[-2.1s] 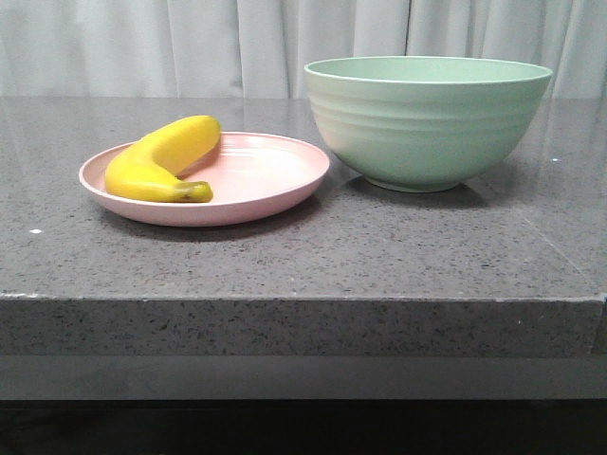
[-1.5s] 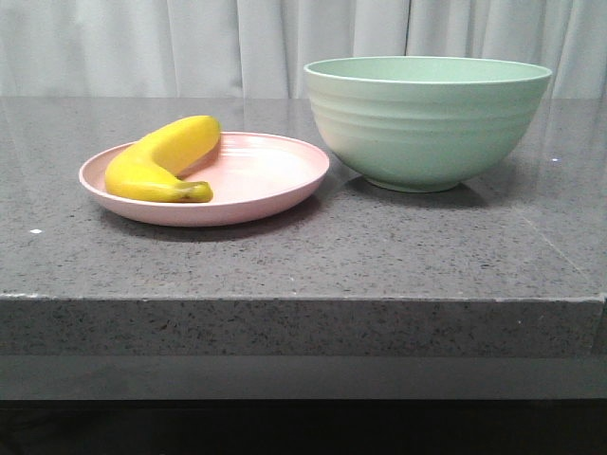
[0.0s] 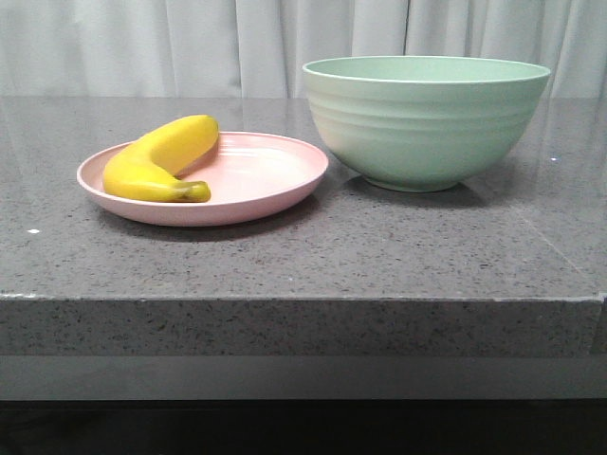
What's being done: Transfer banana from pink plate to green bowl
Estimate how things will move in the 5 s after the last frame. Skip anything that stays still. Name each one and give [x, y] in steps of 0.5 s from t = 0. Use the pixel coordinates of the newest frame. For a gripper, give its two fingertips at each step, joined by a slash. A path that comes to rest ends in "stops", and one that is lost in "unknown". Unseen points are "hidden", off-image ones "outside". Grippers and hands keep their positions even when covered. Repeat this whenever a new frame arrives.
yellow banana: [161, 157] [161, 157] [161, 157] [161, 157] [162, 158] [163, 159] [175, 164] [128, 16] [45, 2] [16, 2] [17, 3]
left gripper: outside outside outside [61, 100]/[165, 99] [106, 158]/[200, 161] [117, 176]/[203, 178] [137, 171]/[194, 178] outside outside outside outside

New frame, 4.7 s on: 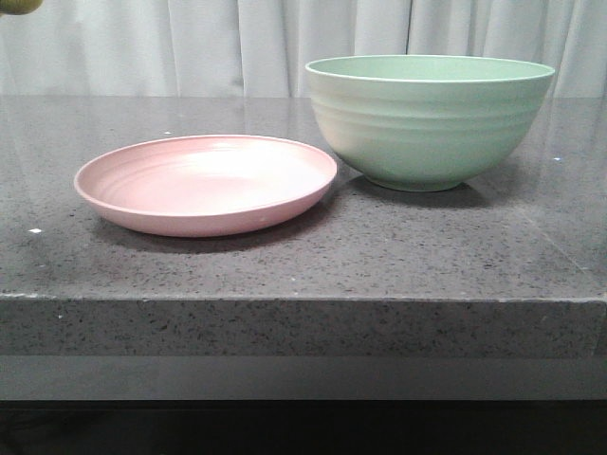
yellow banana: [17, 3] [17, 3] [17, 3] [17, 4] [17, 5] [35, 19] [157, 10] [347, 5] [400, 52] [402, 77] [400, 84]
right gripper: outside outside outside outside outside outside outside outside [384, 10]/[429, 13] [380, 35]/[426, 38] [381, 41]/[423, 44]

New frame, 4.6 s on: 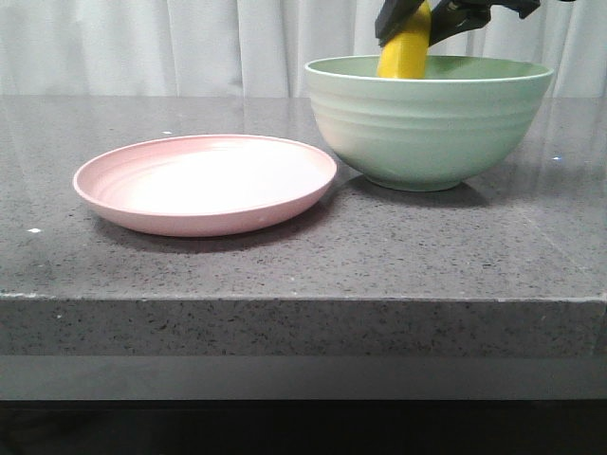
yellow banana: [401, 81] [399, 85] [397, 90] stops
right gripper: [379, 43]/[425, 45] [381, 41]/[423, 44] [383, 39]/[420, 43] [400, 17]/[404, 25] outside outside outside outside outside outside outside

